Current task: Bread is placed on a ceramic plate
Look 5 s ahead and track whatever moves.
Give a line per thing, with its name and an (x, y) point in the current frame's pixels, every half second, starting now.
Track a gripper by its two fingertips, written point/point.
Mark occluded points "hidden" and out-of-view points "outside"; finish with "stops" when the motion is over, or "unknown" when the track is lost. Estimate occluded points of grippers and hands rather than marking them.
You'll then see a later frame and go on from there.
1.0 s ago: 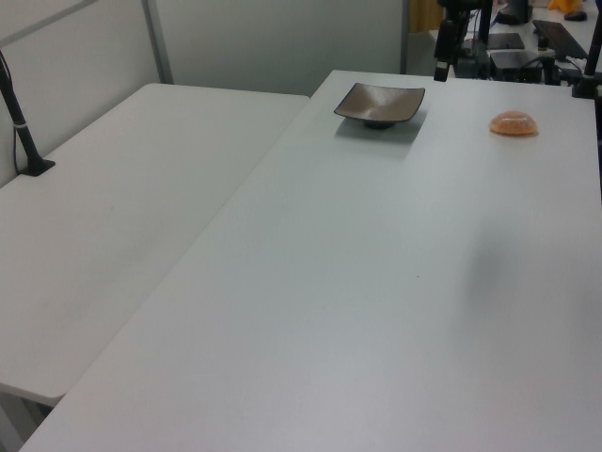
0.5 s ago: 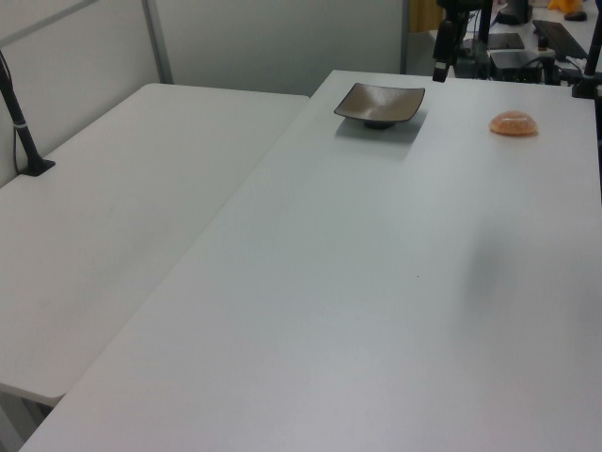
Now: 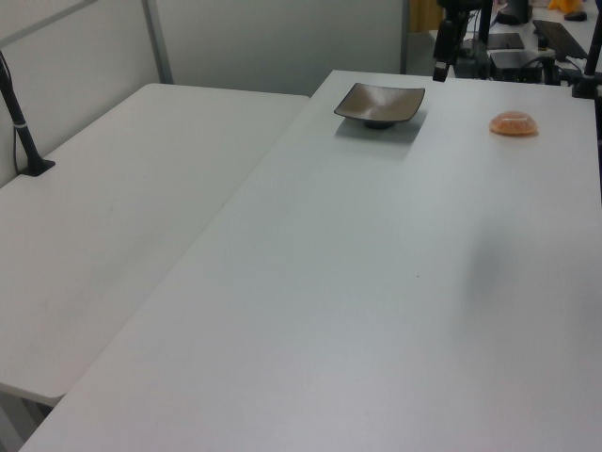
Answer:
black robot gripper: (439, 80)/(450, 64) (456, 79)/(464, 61) (470, 65)/(477, 48) (485, 48)/(493, 34) (498, 64)/(503, 49) (507, 90)/(511, 73) (511, 112)/(514, 94) (512, 126)/(515, 108) (512, 135)/(515, 117) (514, 135)/(515, 123) (515, 128)/(516, 117)

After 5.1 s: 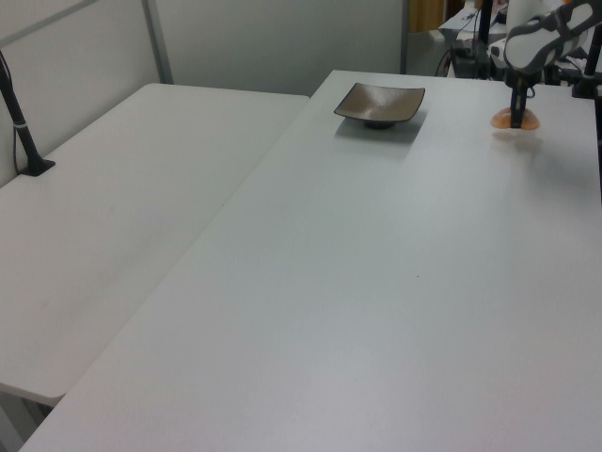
golden bread roll: (515, 119) (493, 93) (462, 80) (423, 80) (390, 90) (380, 99) (377, 107) stops
black robot gripper: (515, 127)/(516, 116) (493, 102)/(495, 91) (462, 88)/(465, 77) (422, 87)/(427, 77) (389, 96)/(394, 86) (379, 103)/(386, 93) (374, 102)/(385, 87) (377, 83)/(388, 69) (408, 48)/(418, 35) (446, 27)/(457, 17) (457, 44)/(471, 33)

